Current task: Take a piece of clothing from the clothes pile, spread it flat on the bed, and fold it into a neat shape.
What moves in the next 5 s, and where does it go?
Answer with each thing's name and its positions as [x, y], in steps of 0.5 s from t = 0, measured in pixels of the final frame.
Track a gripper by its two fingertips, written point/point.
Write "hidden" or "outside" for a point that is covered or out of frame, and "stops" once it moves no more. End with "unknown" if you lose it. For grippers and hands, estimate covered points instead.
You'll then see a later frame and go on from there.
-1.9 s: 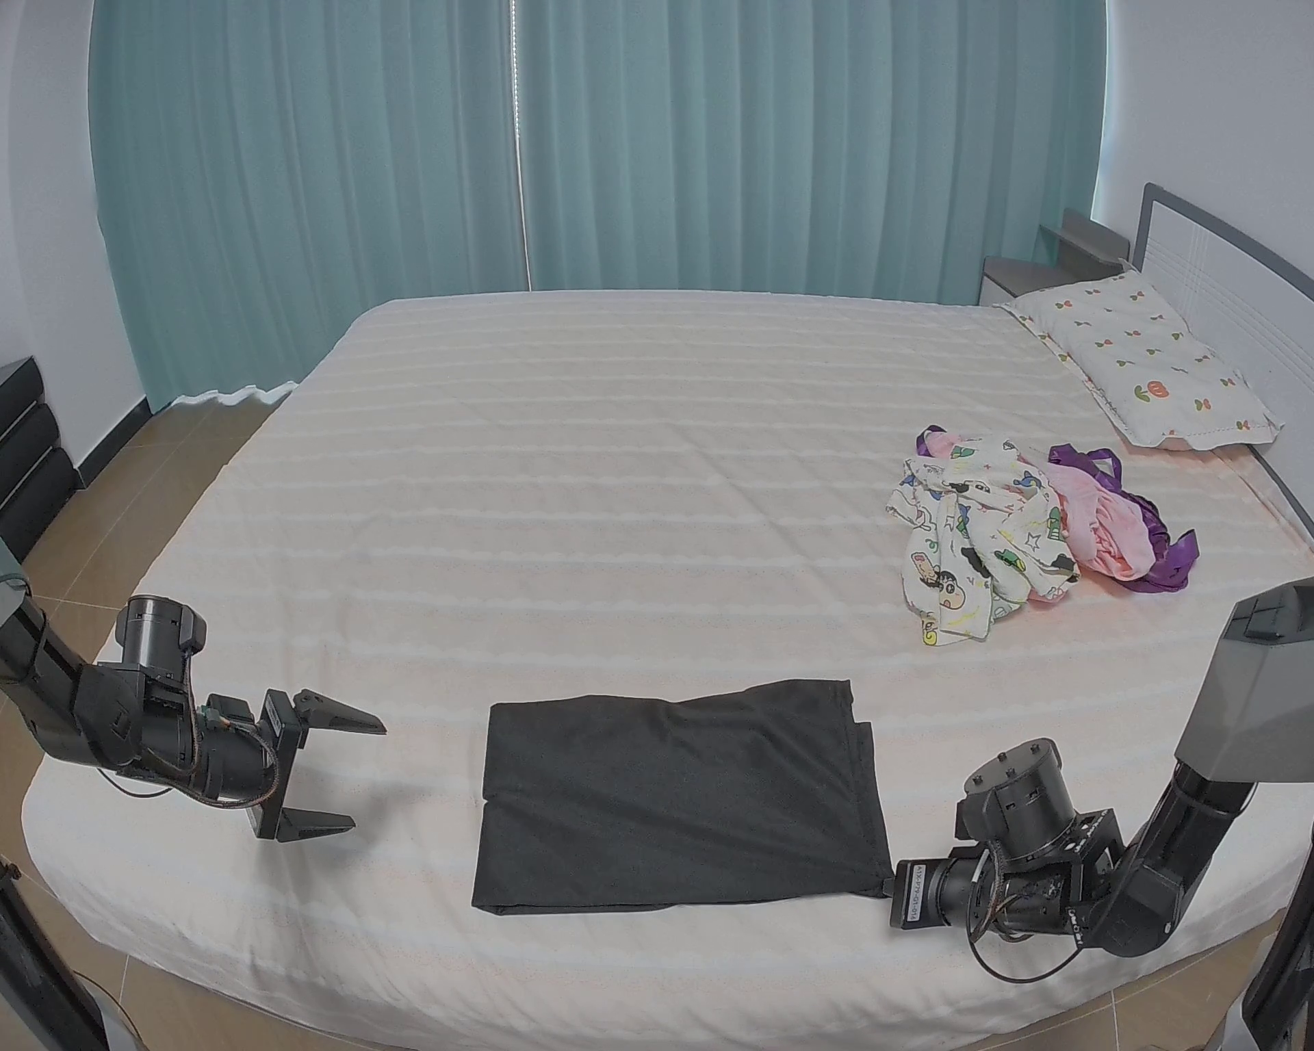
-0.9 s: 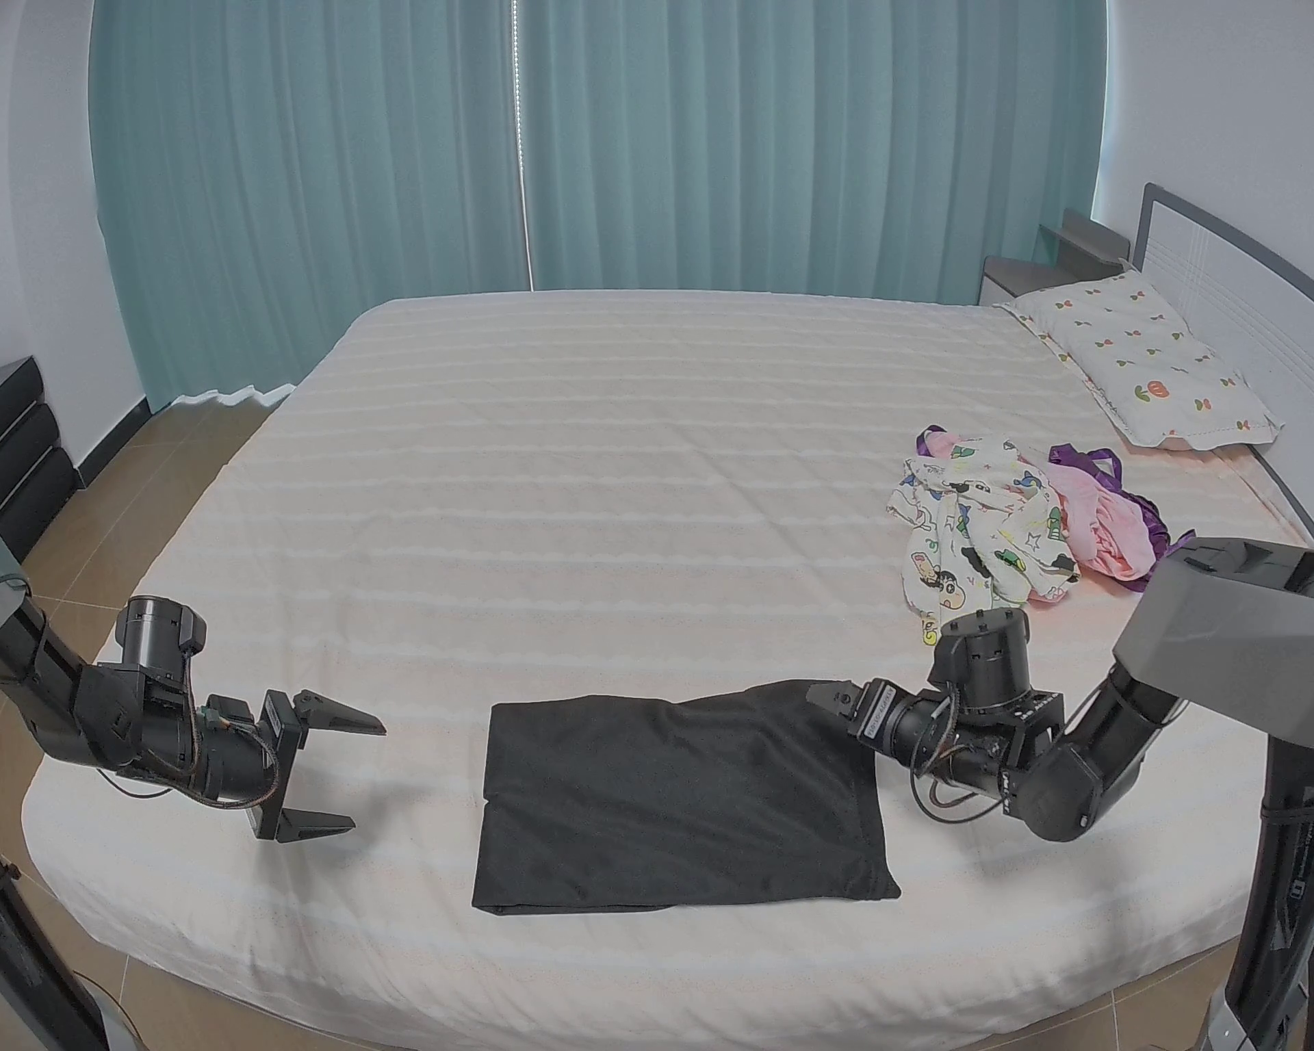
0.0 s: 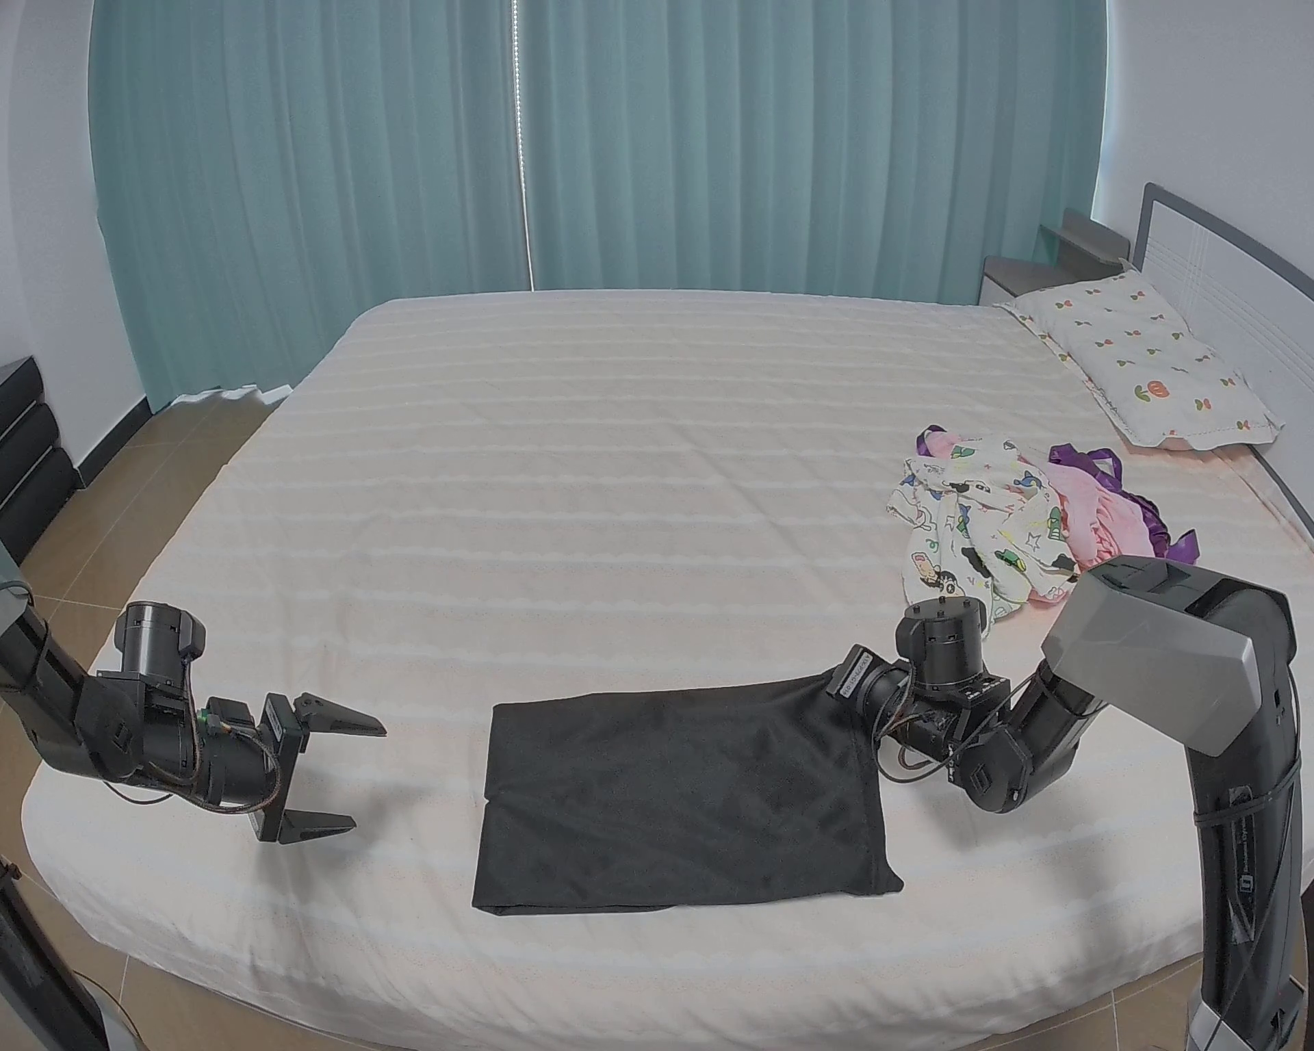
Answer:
black folded garment: [686, 794] [690, 792] [692, 792] [692, 792] [692, 792] [692, 792] [700, 794] [737, 803] [775, 811] [813, 822] [836, 831]
robot's left gripper: [353, 820]/[383, 730] [353, 820]/[383, 731] [353, 820]/[383, 731] [357, 815]/[387, 727] [403, 787]/[440, 703] [414, 814]/[448, 729] stops
robot's right gripper: [842, 667]/[846, 669] [855, 664]/[858, 667] [854, 662]/[869, 673] [873, 702]/[937, 750] [862, 763]/[927, 795] [757, 762]/[825, 782] [732, 783]/[764, 790] [803, 788]/[811, 791] [871, 788]/[877, 793] [913, 803]/[918, 808] [936, 810]/[942, 815]

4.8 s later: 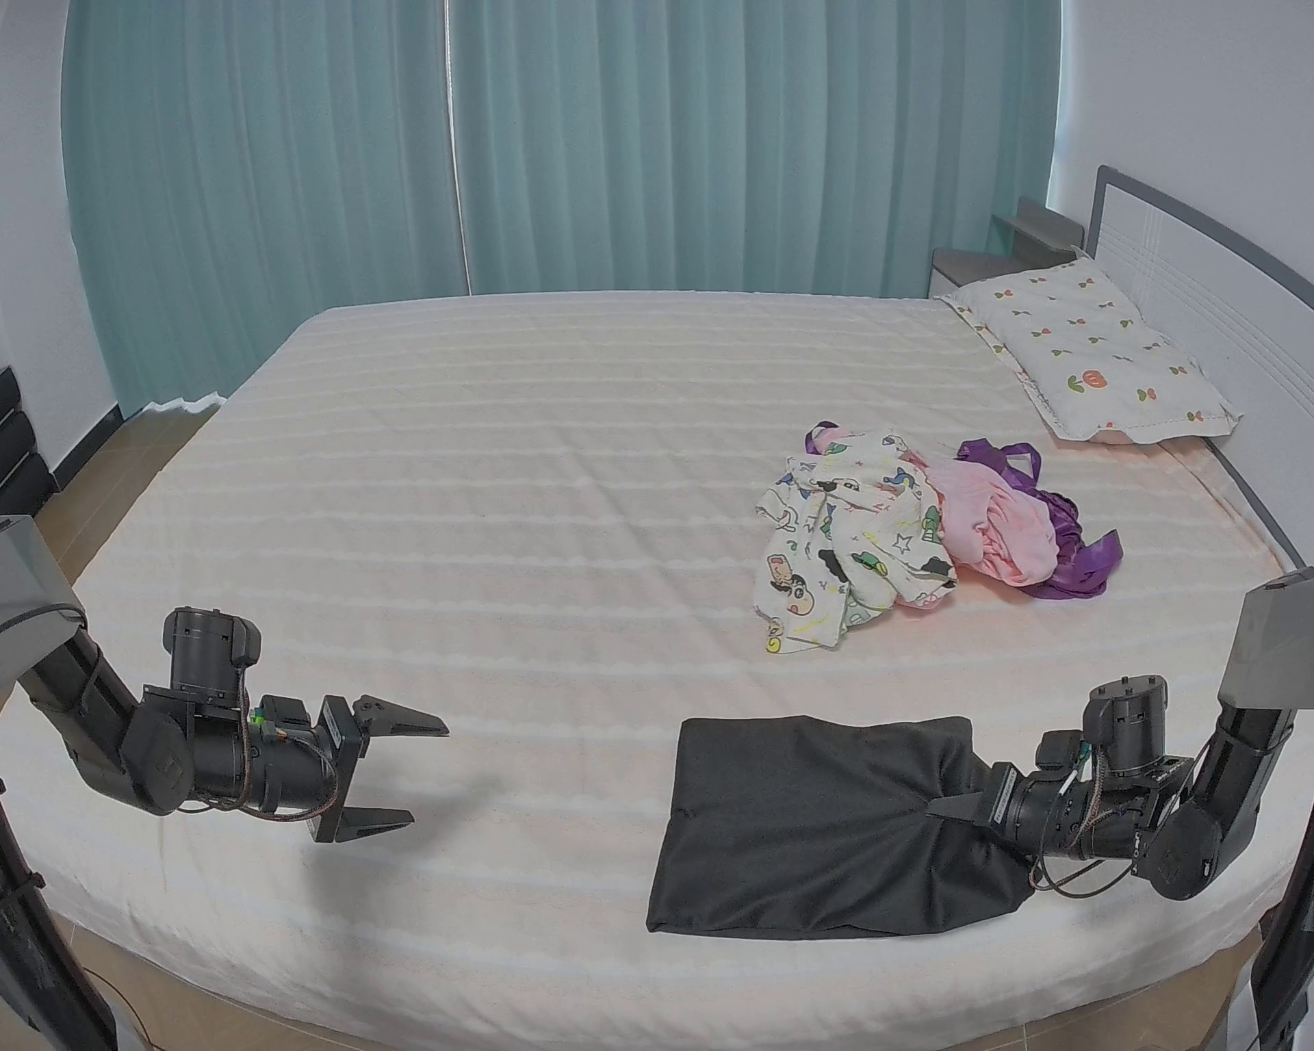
robot's right gripper: [933, 802]/[939, 807] [937, 810]/[943, 814] [930, 813]/[945, 824] [954, 767]/[999, 812] [962, 698]/[992, 759] [926, 708]/[954, 756] [958, 718]/[960, 721] [966, 668]/[995, 722] [997, 784]/[1032, 833] [989, 858]/[1033, 891] [1023, 906]/[1026, 907]

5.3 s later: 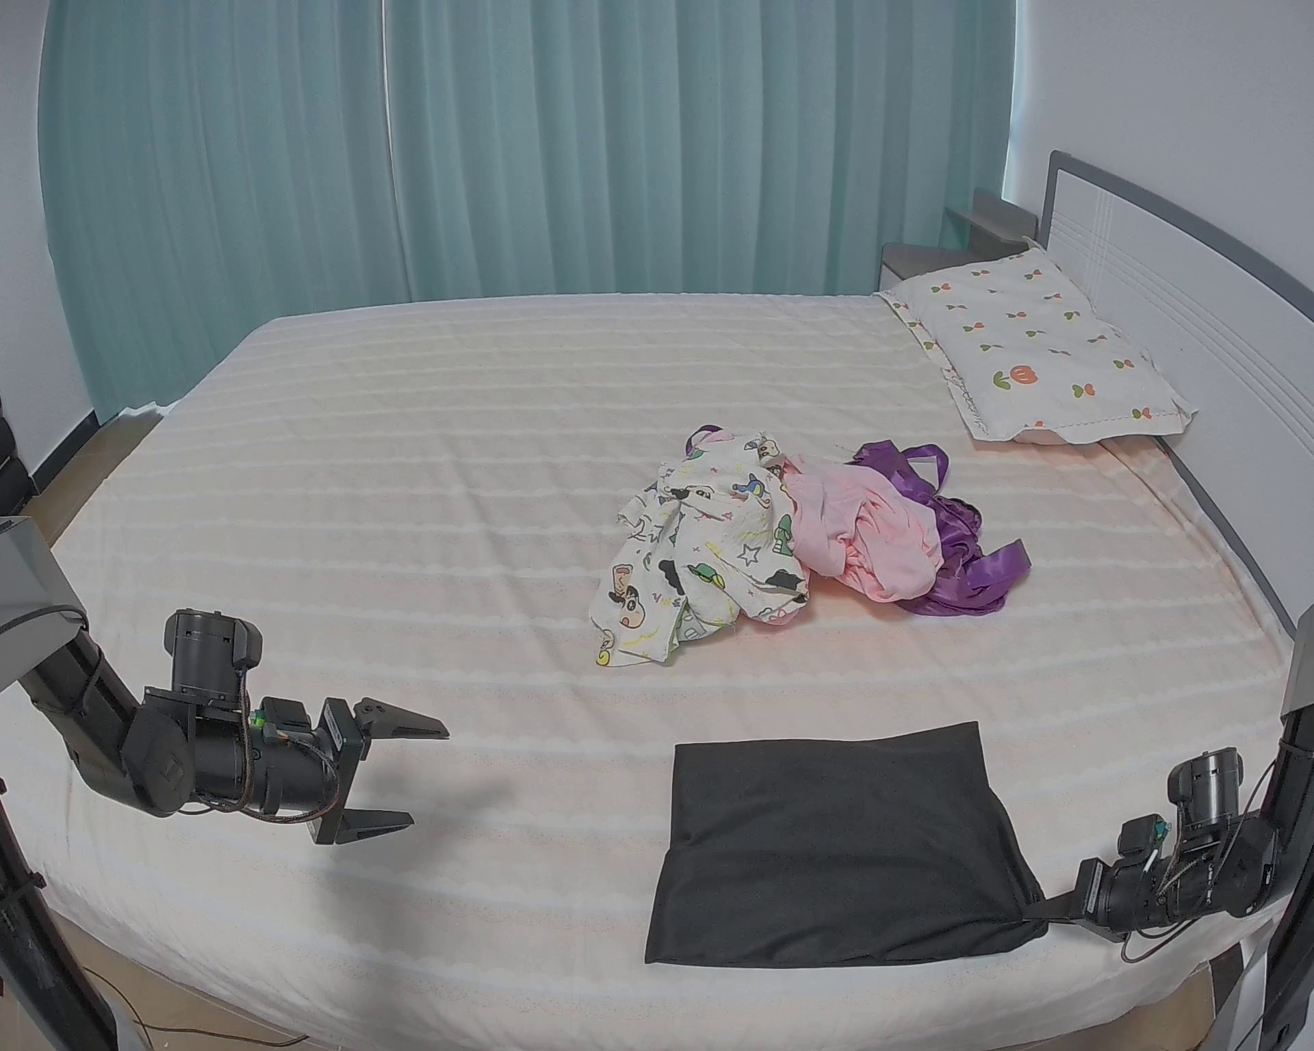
robot's left gripper: [412, 817]/[447, 733] [412, 817]/[447, 733] [405, 814]/[439, 728] [291, 712]/[315, 624] [123, 757]/[125, 745] [58, 839]/[148, 935] [63, 867]/[160, 930] stops
robot's right gripper: [1030, 910]/[1033, 911] [1023, 911]/[1056, 923] [1054, 826]/[1104, 852] [1149, 740]/[1188, 760] [1195, 880]/[1233, 847] [1223, 905]/[1289, 842] [1240, 882]/[1303, 839] [1256, 865]/outside [1266, 856]/outside [1243, 876]/outside [1233, 886]/[1303, 840]

